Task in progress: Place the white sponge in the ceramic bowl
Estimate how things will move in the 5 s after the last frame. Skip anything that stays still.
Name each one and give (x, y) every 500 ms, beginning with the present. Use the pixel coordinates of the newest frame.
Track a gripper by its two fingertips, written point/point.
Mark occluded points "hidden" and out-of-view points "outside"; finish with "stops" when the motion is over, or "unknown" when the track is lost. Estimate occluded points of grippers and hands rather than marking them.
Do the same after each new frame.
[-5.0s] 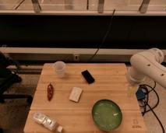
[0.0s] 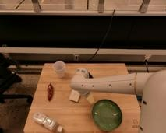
white sponge: (76, 94) (76, 94) (76, 94) (76, 94) (76, 94) (76, 94) (76, 94) (76, 94) (77, 93) (82, 90) (91, 90)
robot's right gripper: (91, 103)/(80, 91) (91, 103)/(79, 92) (87, 95)/(75, 85) (85, 94)/(72, 85) (84, 98)/(70, 90) (83, 99)/(68, 93) (81, 99)/(69, 94) (77, 97)/(73, 96) (76, 94)/(75, 93) (81, 90)/(80, 90) (91, 91)/(90, 90)

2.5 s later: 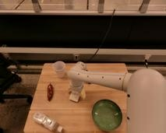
white sponge: (76, 94) (76, 94) (76, 94) (77, 93) (82, 90) (91, 90) (99, 99) (104, 106) (105, 110) (107, 111) (108, 112)
robot's right gripper: (83, 99)/(68, 93) (81, 99)/(69, 94) (77, 97)/(73, 96) (76, 94)/(75, 93) (81, 90)/(80, 90) (91, 91)/(90, 90) (100, 99)/(99, 98) (103, 107)/(102, 106) (105, 110)/(104, 109) (107, 113)/(104, 109) (113, 118)/(101, 105)

